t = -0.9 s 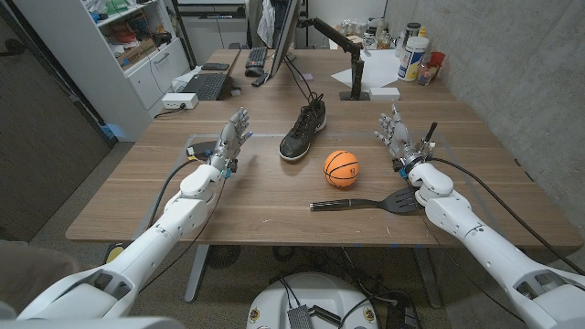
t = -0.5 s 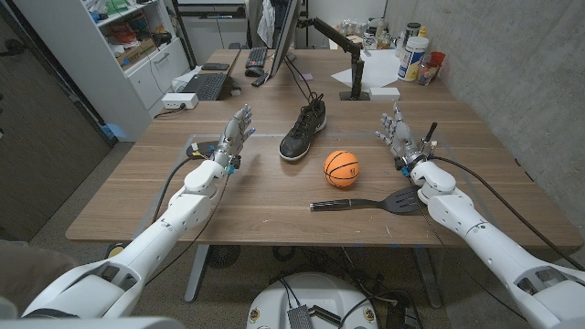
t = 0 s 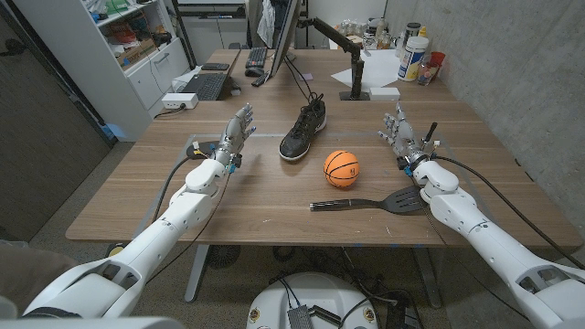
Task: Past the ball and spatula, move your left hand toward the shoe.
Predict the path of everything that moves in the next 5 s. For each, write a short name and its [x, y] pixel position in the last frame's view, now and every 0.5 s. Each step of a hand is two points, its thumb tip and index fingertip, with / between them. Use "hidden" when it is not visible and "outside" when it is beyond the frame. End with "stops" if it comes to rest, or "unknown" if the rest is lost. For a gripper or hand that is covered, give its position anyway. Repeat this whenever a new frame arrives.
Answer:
left robot hand: [256, 128]/[250, 104] [255, 125]/[250, 101] [253, 119]/[250, 97] [250, 112]/[250, 92] [255, 105]/[256, 87] [260, 97]/[261, 81] [264, 91]/[265, 77] [270, 93]/[267, 76] [276, 95]/[270, 78] [281, 97]/[275, 79] [287, 99]/[280, 80]

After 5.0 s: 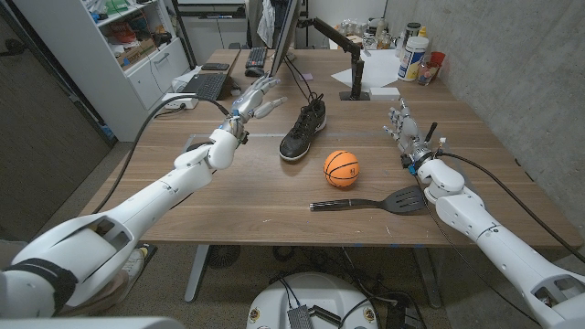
dark wooden door: [40, 137] [40, 137] [40, 137] [40, 137] [41, 135] [42, 133] [45, 128] [47, 123] [50, 119] [53, 116] [55, 115]
left robot hand: [287, 99]/[280, 80] [292, 102]/[285, 83] [296, 105]/[290, 86] [300, 108]/[295, 88] [303, 110]/[297, 91] [305, 112]/[300, 93] [308, 114]/[303, 94] [310, 115]/[306, 95] [313, 116]/[308, 96] [316, 116]/[311, 98] [318, 117]/[314, 99]

